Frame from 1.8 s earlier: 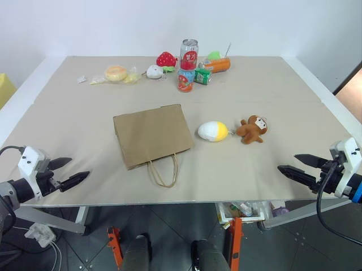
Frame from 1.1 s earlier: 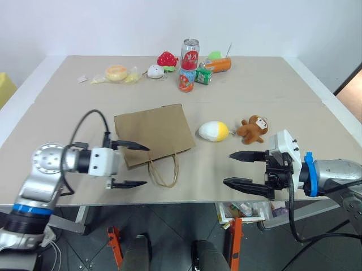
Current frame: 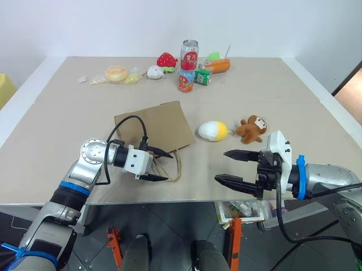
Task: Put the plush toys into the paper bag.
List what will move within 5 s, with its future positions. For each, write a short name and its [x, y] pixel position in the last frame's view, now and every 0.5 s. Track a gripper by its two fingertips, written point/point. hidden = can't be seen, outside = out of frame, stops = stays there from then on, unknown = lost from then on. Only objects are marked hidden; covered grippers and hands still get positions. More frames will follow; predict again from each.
brown paper bag: [154, 133] [155, 132] [155, 130] [156, 127] [157, 124] [156, 126] [156, 129] [156, 126] [157, 131] [158, 135] [158, 136]
left gripper: [173, 158]/[169, 179] [174, 149]/[174, 159] [176, 136]/[177, 139] [177, 117]/[178, 120] [179, 101]/[180, 103] [180, 96]/[181, 98] [182, 93]/[183, 95] [186, 92]/[187, 94] [182, 98]/[184, 100] [180, 103]/[182, 105] [182, 104]/[183, 106]
right gripper: [223, 154]/[214, 177] [222, 151]/[213, 174] [215, 150]/[208, 165] [196, 147]/[195, 149] [173, 131]/[172, 133] [161, 131]/[160, 133] [156, 140]/[154, 142] [155, 139]/[153, 141] [202, 124]/[191, 129] [254, 112]/[234, 118] [260, 117]/[243, 123]

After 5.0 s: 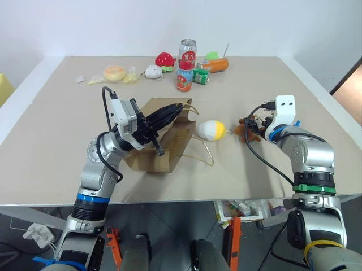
brown paper bag: [158, 136] [159, 137] [158, 137] [158, 138] [155, 138] [154, 139] [155, 139] [156, 139] [157, 139] [155, 138] [149, 134]
brown plush monkey: [249, 129] [244, 128] [234, 120] [204, 138] [181, 141] [173, 145] [173, 146] [175, 146] [176, 146] [175, 145] [168, 144]
white and yellow plush egg: [212, 130] [210, 130] [208, 130] [206, 129] [206, 129] hidden [204, 129] [206, 130] [215, 125] [198, 128] [168, 131]
right gripper: [260, 117]/[243, 123] [249, 122]/[237, 126] [237, 113]/[231, 117] [206, 129]/[203, 134] [180, 131]/[176, 137] [179, 126]/[169, 131] [207, 119]/[191, 126] [214, 121]/[199, 132] [219, 118]/[209, 125] [202, 121]/[193, 127] [168, 125]/[162, 130]

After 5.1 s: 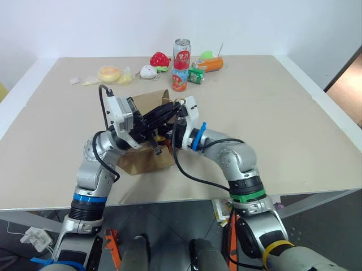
brown paper bag: [148, 133] [148, 135] [152, 139] [154, 138] [154, 137] [154, 137] [155, 137] [157, 137] [159, 136] [162, 131] [169, 130]
brown plush monkey: [167, 143] hidden [171, 146] [172, 144] [172, 144] [171, 144] [170, 143] [172, 144] [172, 141] [174, 132] [180, 124]
white and yellow plush egg: [161, 132] hidden [176, 133] [172, 143] [167, 145] [162, 147] [164, 147] [164, 147] [162, 144] [161, 141] [167, 137]
left gripper: [179, 103]/[180, 105] [179, 102]/[180, 104] [182, 103]/[183, 105] [183, 104]/[184, 106] [183, 103]/[184, 106] [183, 103]/[184, 105] [182, 101]/[183, 103] [182, 100]/[183, 103] [181, 101]/[182, 103] [164, 83]/[166, 85] [160, 80]/[161, 82]
right gripper: [161, 125]/[155, 130] [156, 128]/[151, 134] [179, 122]/[167, 132] [174, 133]/[161, 143] [176, 129]/[165, 140] [178, 124]/[169, 136] [205, 137]/[193, 148] [204, 143]/[193, 153] [200, 139]/[196, 143] [199, 120]/[197, 122] [201, 102]/[199, 103]

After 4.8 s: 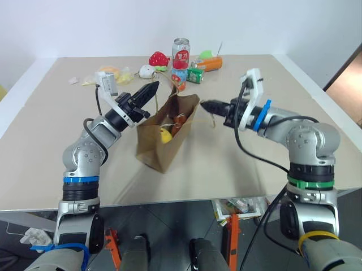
brown paper bag: [167, 130] [173, 129] [180, 128] [181, 128] [182, 129] [182, 129] [181, 129] [180, 128] [177, 128] [174, 126] [174, 126]
brown plush monkey: [178, 125] [182, 123] [187, 122] [190, 123] [192, 124] [192, 124] hidden hidden hidden hidden hidden
white and yellow plush egg: [164, 137] [172, 136] [179, 135] [182, 135] [184, 136] [184, 136] [182, 135] [180, 134] [174, 134] hidden [165, 130]
left gripper: [158, 81]/[159, 82] [163, 78]/[164, 80] [168, 76]/[169, 78] [165, 98]/[169, 103] [158, 114]/[163, 127] [151, 123]/[158, 140] [153, 126]/[161, 145] [154, 128]/[164, 150] [158, 126]/[168, 149] [159, 119]/[171, 140] [159, 118]/[172, 138]
right gripper: [202, 102]/[200, 104] [200, 101]/[197, 102] [198, 99]/[195, 101] [206, 98]/[200, 101] [222, 92]/[214, 97] [229, 88]/[222, 93] [212, 110]/[207, 114] [195, 132]/[192, 135] [178, 137]/[176, 139] [167, 133]/[165, 135] [172, 134]/[170, 136]

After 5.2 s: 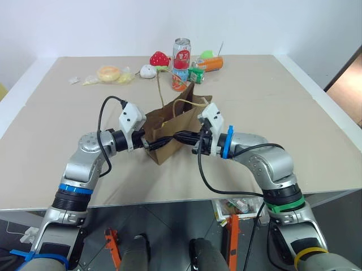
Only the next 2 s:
brown paper bag: [175, 126] [175, 127] [172, 133] [166, 154] [171, 154]
left gripper: [159, 119]/[173, 137] [161, 123]/[168, 131] [158, 130]/[160, 132] [144, 145]/[146, 147] [150, 145]/[152, 147]
right gripper: [175, 134]/[173, 136] [193, 125]/[191, 128] [217, 126]/[215, 128] [241, 145]/[239, 147] [242, 148]/[240, 151]

